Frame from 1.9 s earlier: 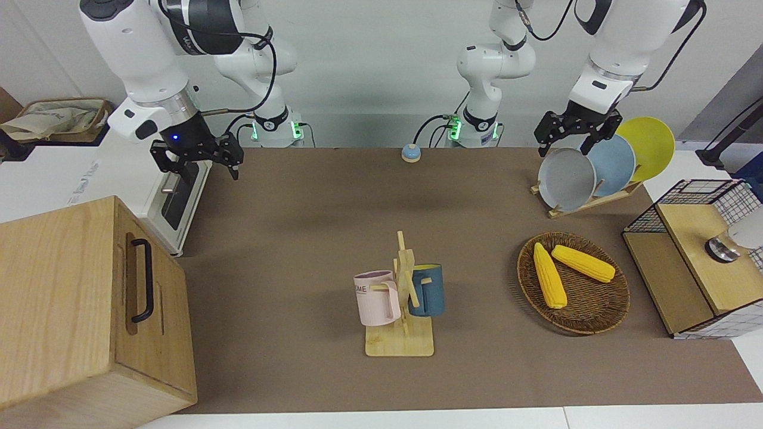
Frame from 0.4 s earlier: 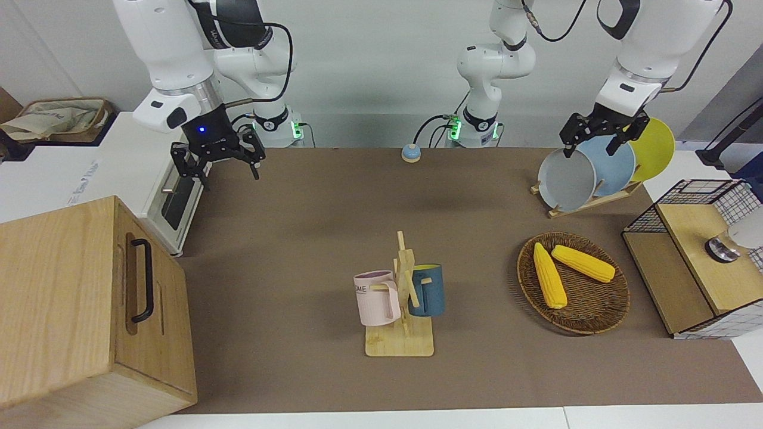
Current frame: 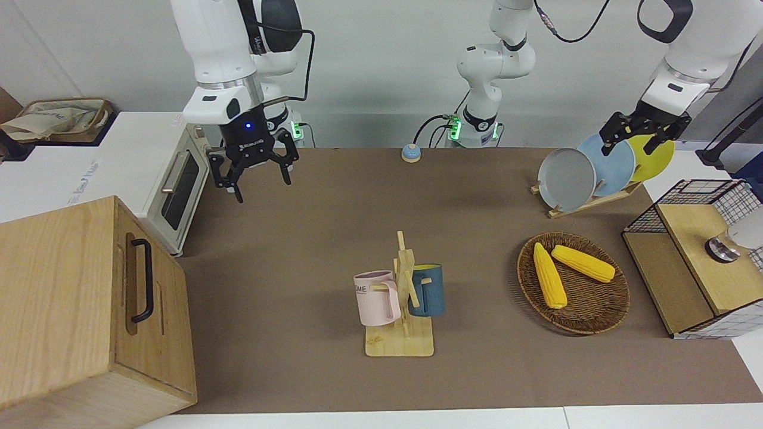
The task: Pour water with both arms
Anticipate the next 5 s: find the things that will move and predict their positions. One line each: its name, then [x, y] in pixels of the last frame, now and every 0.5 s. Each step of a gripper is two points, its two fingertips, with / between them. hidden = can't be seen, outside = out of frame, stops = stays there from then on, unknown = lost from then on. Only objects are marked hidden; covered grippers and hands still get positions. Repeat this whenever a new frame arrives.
left gripper: [240, 203]/[288, 185] [286, 218]/[322, 196] [318, 245]/[348, 220] [327, 262]/[355, 236] [336, 280]/[362, 252] [344, 295]/[368, 266] [350, 301]/[369, 274] [356, 301]/[368, 279] [358, 300]/[367, 282] stops
right gripper: [604, 155]/[649, 154] [641, 158]/[684, 158] [676, 161]/[712, 164] [692, 175]/[724, 176] [708, 190]/[736, 187] [723, 204]/[747, 199] [728, 219]/[751, 212] [730, 231]/[751, 222] [732, 234]/[751, 224] [734, 237]/[750, 226] [736, 240]/[750, 228]

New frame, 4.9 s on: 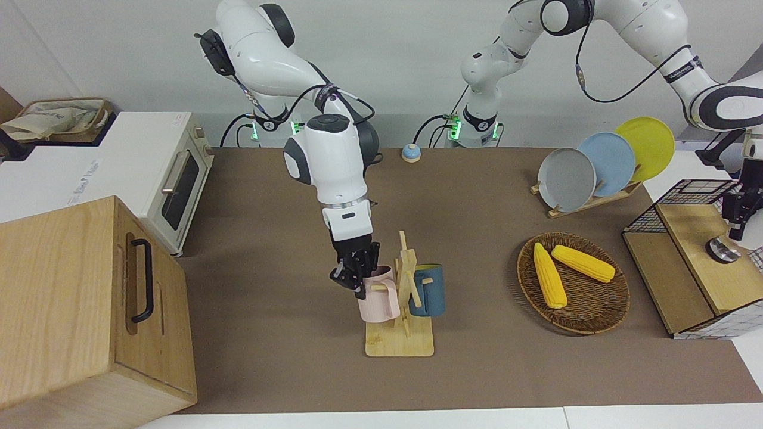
pink mug: [377, 294] [377, 291] [376, 290] [375, 290] [374, 289] [372, 287] [370, 285] [354, 284] [328, 284] [302, 285] [285, 261]
white bottle with metal base: [743, 235] [743, 235] [743, 235] [743, 234] [746, 230] [750, 217] [754, 204] [755, 194] [754, 186] [754, 178] [735, 165]
left gripper: [361, 298]/[366, 287] [360, 298]/[365, 287] [359, 298]/[364, 288] [358, 299]/[363, 288] [357, 299]/[362, 288] [356, 296]/[361, 286] [355, 294]/[359, 283] [338, 294]/[344, 283] [311, 295]/[318, 283] [284, 295]/[292, 284] [266, 271]/[276, 260]
right gripper: [736, 240]/[750, 228] [736, 240]/[750, 228] [736, 240]/[750, 228] [737, 239]/[751, 227] [741, 235]/[754, 223] [747, 221]/[757, 209] [753, 208]/[761, 196] [755, 198]/[762, 186] [753, 190]/[762, 179] [751, 182]/[762, 172] [724, 172]/[745, 160]

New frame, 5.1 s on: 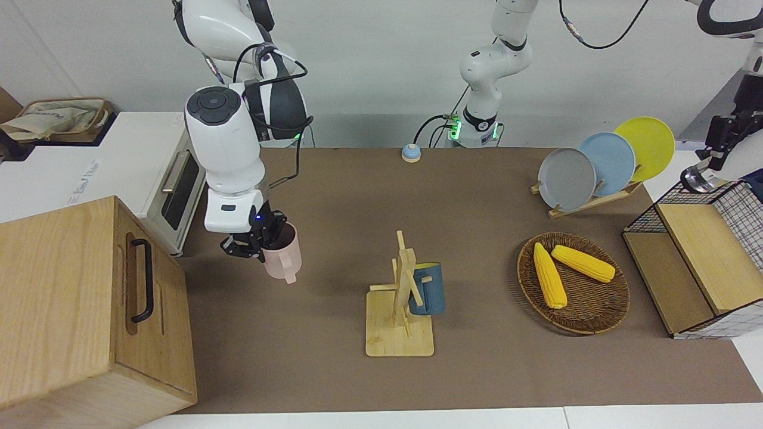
pink mug: [281, 251] [319, 225] [392, 199] [432, 202] [459, 209] [467, 215] [469, 220] [470, 224] stops
white bottle with metal base: [730, 162] [695, 144] [639, 136] [610, 132] [586, 132] [569, 136] [560, 139] [558, 139] [557, 139] [550, 141] [541, 143]
left gripper: [261, 261]/[272, 251] [301, 230]/[312, 222] [376, 199]/[386, 194] [418, 197]/[427, 194] [449, 203]/[457, 199] [458, 210]/[467, 206] [460, 217]/[469, 213] [460, 220]/[470, 216] [451, 218]/[477, 219] [447, 212]/[483, 215] [430, 212]/[470, 213]
right gripper: [714, 169]/[739, 157] [671, 155]/[707, 143] [616, 145]/[655, 133] [589, 141]/[627, 130] [566, 140]/[601, 130] [550, 144]/[584, 134] [543, 146]/[576, 136] [540, 147]/[574, 137] [539, 147]/[573, 137] [532, 147]/[566, 139] [523, 149]/[556, 142]

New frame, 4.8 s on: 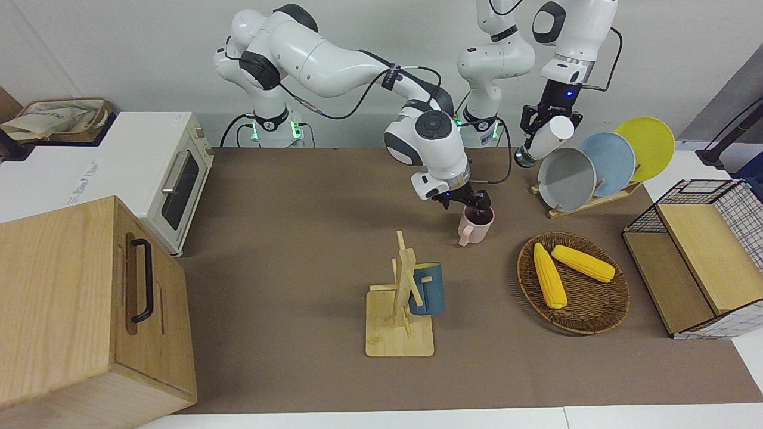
white bottle with metal base: [545, 142] [535, 144] [523, 148] [506, 158] [499, 165] [492, 172] [490, 175] [489, 178] [488, 182] stops
left gripper: [446, 209]/[485, 212] [407, 217]/[447, 215] [363, 227]/[404, 219] [292, 238]/[334, 227] [243, 226]/[290, 217] [198, 213]/[249, 208] [192, 198]/[245, 192] [186, 183]/[242, 177] [184, 174]/[241, 168] stops
right gripper: [527, 148]/[560, 141] [517, 150]/[550, 144] [507, 152]/[539, 148] [491, 159]/[520, 159] [484, 165]/[513, 167] [478, 171]/[505, 174] [476, 173]/[504, 176] [474, 176]/[503, 179] [474, 180]/[502, 181] stops

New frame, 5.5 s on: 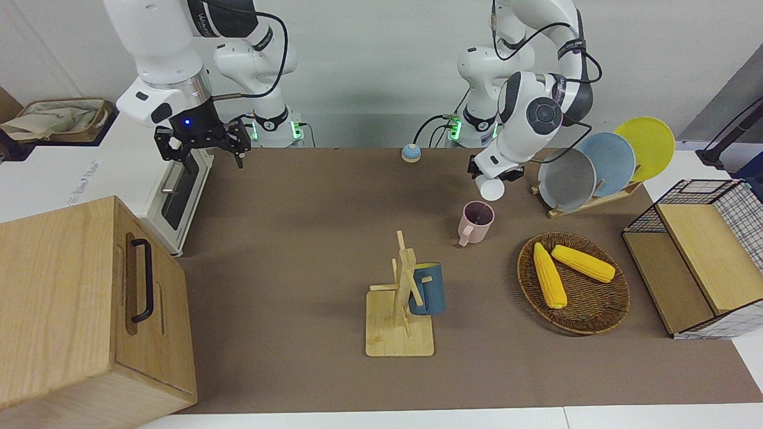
white bottle with metal base: [489, 186] [488, 188] [488, 188] [488, 190] [490, 189] [490, 188] [489, 187] [488, 187] [488, 187] [486, 181] [512, 176]
right gripper: [475, 184]/[503, 181] [475, 186]/[501, 185] [475, 186]/[501, 185] [475, 187]/[501, 186] [476, 186]/[503, 186] [476, 184]/[503, 184] [476, 184]/[502, 184] [475, 184]/[502, 184] [473, 185]/[502, 184] [472, 180]/[501, 180] [495, 177]/[526, 174]

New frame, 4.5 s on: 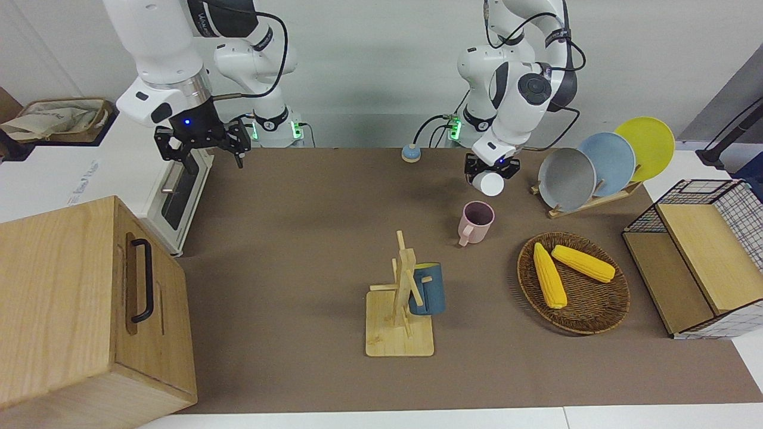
white bottle with metal base: [486, 181] [514, 176] [557, 166] [616, 152] [689, 147] [741, 170] [756, 201] [755, 224] [750, 235] [745, 239] [744, 240]
right gripper: [472, 180]/[501, 180] [497, 177]/[528, 174] [538, 172]/[571, 163] [595, 163]/[630, 150] [667, 159]/[701, 144] [729, 177]/[750, 164] [753, 203]/[762, 191] [752, 225]/[761, 214] [746, 235]/[758, 224] [738, 243]/[754, 231] [732, 238]/[754, 226]

